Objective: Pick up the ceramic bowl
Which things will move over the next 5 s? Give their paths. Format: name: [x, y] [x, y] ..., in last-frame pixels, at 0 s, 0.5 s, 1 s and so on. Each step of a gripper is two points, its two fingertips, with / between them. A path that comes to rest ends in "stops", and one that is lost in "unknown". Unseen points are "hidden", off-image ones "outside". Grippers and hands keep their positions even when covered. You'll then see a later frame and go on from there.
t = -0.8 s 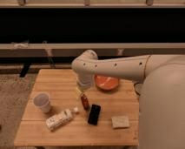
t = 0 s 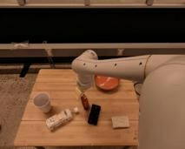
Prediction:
robot's right gripper: [77, 100]/[91, 88] [77, 100]/[91, 88] [77, 100]/[91, 88] [77, 100]/[91, 88] [84, 98]/[98, 88] [102, 91]/[116, 83] [113, 83]/[127, 78] [114, 83]/[127, 82] [116, 78]/[120, 78] [118, 76]/[119, 76] [119, 73]/[120, 73]

